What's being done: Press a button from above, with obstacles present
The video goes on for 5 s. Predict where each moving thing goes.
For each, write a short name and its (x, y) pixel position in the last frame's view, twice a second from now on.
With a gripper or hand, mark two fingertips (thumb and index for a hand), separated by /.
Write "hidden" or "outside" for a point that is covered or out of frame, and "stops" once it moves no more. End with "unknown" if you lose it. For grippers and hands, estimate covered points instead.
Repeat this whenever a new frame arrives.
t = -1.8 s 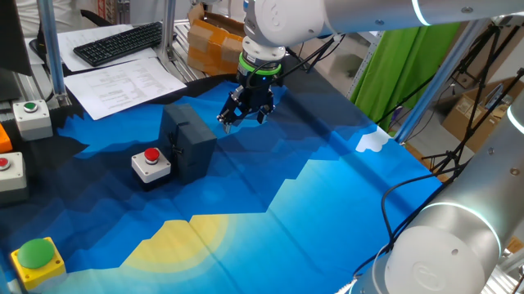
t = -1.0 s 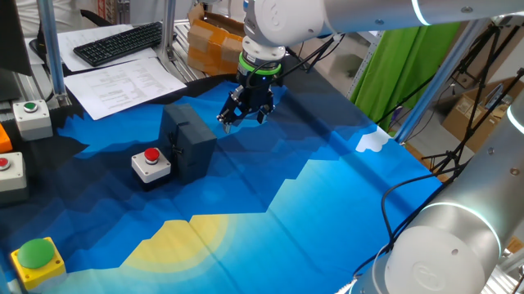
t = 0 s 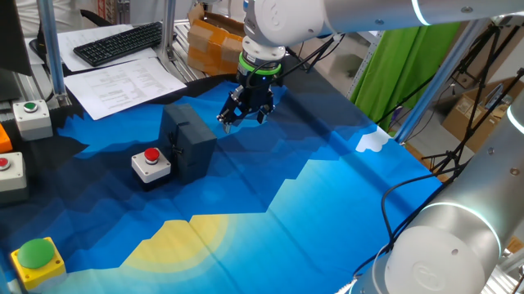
white box with red mushroom button: (151, 169) (151, 169) (151, 169) (151, 169) (151, 169) (151, 169) (151, 169) (151, 169) (160, 178) (207, 167) (227, 154)
human hand: outside outside outside outside outside outside (101, 245)/(134, 243) (124, 195)/(165, 187) (143, 184)/(182, 172) (191, 172)/(226, 165) (200, 161)/(235, 155)
gripper: (226, 131)/(257, 122) (225, 133)/(256, 126) (233, 139)/(248, 137) (237, 139)/(238, 139) (213, 131)/(213, 131) (185, 120)/(185, 120) (164, 134)/(164, 134) (159, 143)/(159, 143) stops

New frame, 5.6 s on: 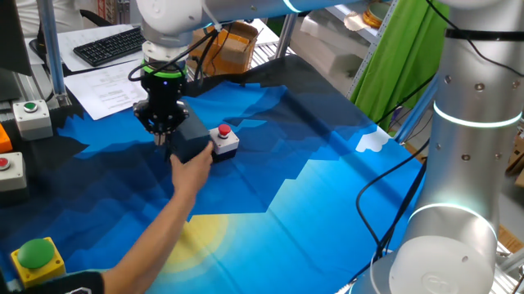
human hand: (174, 156)/(210, 143) (181, 170)/(223, 163) (147, 246)/(172, 237) (85, 288)/(98, 278) (85, 291)/(103, 280) (89, 288)/(111, 276) stops
gripper: (158, 143)/(158, 143) (158, 143)/(158, 143) (158, 144)/(158, 144) (158, 143)/(158, 143) (168, 137)/(168, 137) (189, 121)/(189, 121) (211, 107)/(211, 107) (217, 112)/(217, 112) (222, 123)/(222, 123) stops

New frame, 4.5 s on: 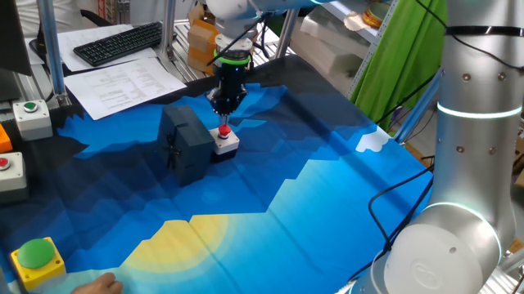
yellow box with green button: (39, 265) (39, 265) (39, 265) (39, 265) (39, 265) (39, 265) (39, 265) (39, 265) (39, 265) (36, 261) (25, 236)
human hand: (87, 287)/(110, 274) (87, 287)/(110, 274) (87, 287)/(110, 274) (87, 287)/(110, 274) (87, 287)/(110, 274) (87, 287)/(110, 274) (87, 287)/(109, 274) (86, 287)/(109, 274) (86, 287)/(109, 274) (35, 275)/(73, 250) (6, 246)/(47, 217)

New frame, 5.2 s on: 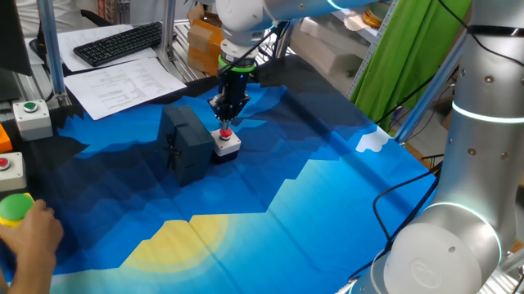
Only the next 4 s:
human hand: (0, 229)/(39, 202) (66, 202)/(84, 198) (104, 229)/(118, 221) (102, 229)/(116, 220) (99, 228)/(114, 219) (98, 228)/(113, 218) (104, 230)/(118, 221) (107, 231)/(122, 222) (109, 230)/(124, 221)

